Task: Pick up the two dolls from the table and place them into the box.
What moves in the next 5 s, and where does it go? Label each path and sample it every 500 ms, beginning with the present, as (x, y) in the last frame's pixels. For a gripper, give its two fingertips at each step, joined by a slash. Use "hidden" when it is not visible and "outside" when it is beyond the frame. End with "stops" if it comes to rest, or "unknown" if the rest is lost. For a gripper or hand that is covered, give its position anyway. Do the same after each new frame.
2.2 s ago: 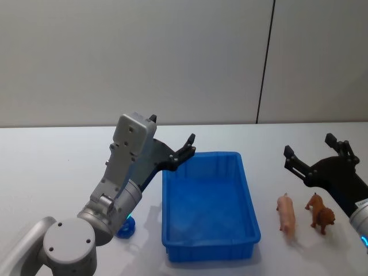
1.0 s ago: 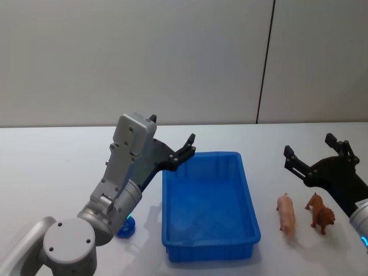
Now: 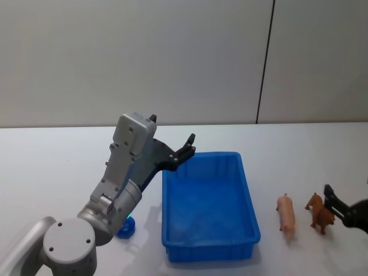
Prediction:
brown toy lion: (321, 213) (321, 213) (320, 212) (320, 211) (317, 208) (312, 204) (310, 190) (309, 168) (303, 144) (274, 126) (249, 132)
robot's right gripper: (328, 192)/outside (332, 211)/outside (320, 218)/(357, 209) (305, 218)/(339, 208) (296, 216)/(326, 206) (300, 213)/(315, 208) (301, 210)/(314, 205) (305, 187)/(319, 181) (294, 154)/(309, 148) (263, 137)/(277, 129) (238, 145)/(251, 138)

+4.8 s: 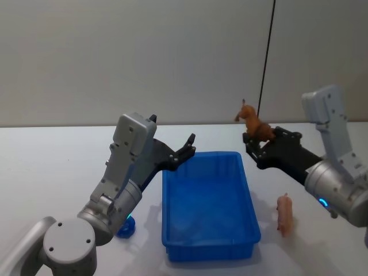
brown toy lion: (255, 124) (240, 144) (228, 182) (224, 218) stops
robot's right gripper: (246, 139)/(259, 131) (230, 160)/(243, 154) (218, 176)/(235, 168) (209, 184)/(238, 169) (222, 160)/(252, 147) (253, 153)/(285, 146) (271, 175)/(303, 170) (289, 197)/(323, 195) (293, 212)/(327, 211) (283, 209)/(316, 207) (278, 214)/(312, 212)

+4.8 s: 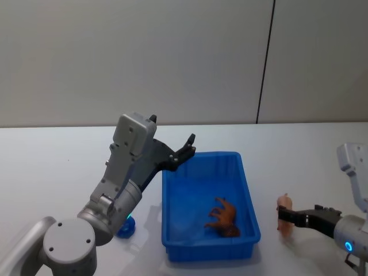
pink toy pig: (285, 216) (285, 216) (285, 216) (283, 216) (280, 211) (285, 194) (278, 183) (262, 176) (245, 169) (218, 190) (212, 191)
robot's right gripper: (281, 211)/(315, 209) (271, 213)/(304, 210) (264, 212)/(296, 209) (263, 216)/(287, 213) (268, 216)/(280, 214) (275, 198)/(287, 196) (272, 166)/(284, 164) (249, 152)/(261, 149) (233, 167)/(244, 165) (220, 182)/(242, 177) (217, 180)/(245, 174)

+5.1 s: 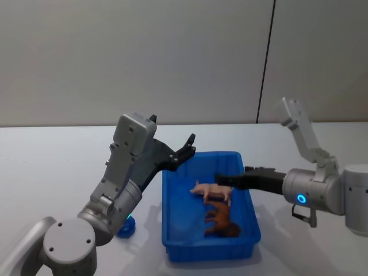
robot's left gripper: (154, 116)/(191, 135) (154, 116)/(191, 135) (154, 116)/(191, 135) (154, 115)/(190, 134) (130, 110)/(167, 128) (106, 131)/(144, 147) (107, 167)/(144, 183) (105, 191)/(140, 208) (100, 203)/(134, 220) (106, 207)/(139, 223) (107, 206)/(139, 221)
robot's right gripper: (218, 177)/(246, 171) (246, 160)/(275, 155) (280, 154)/(313, 152) (308, 149)/(344, 148) (317, 148)/(354, 147) (320, 147)/(357, 147) stops

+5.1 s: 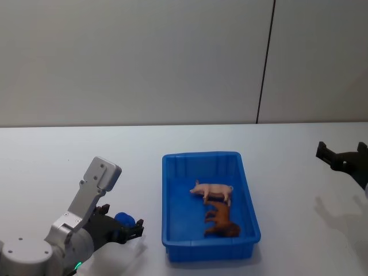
small round blue toy: (124, 225) (124, 225) (124, 225) (123, 222) (121, 213) (123, 187) (138, 148) (167, 126) (195, 136) (204, 147) (200, 223)
robot's left gripper: (108, 206)/(139, 221) (111, 208)/(142, 223) (113, 210)/(140, 223) (119, 214)/(133, 220) (120, 208)/(129, 212) (120, 179)/(127, 182) (136, 136)/(142, 139) (166, 116)/(172, 120) (194, 127)/(199, 130) (203, 138)/(208, 141) (202, 137)/(217, 146)

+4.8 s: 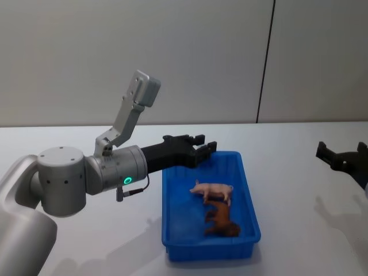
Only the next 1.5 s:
small round blue toy: (201, 216) (197, 234) stops
robot's left gripper: (203, 138)/(213, 144) (199, 135)/(220, 148) (180, 115)/(209, 130) (153, 89)/(186, 102)

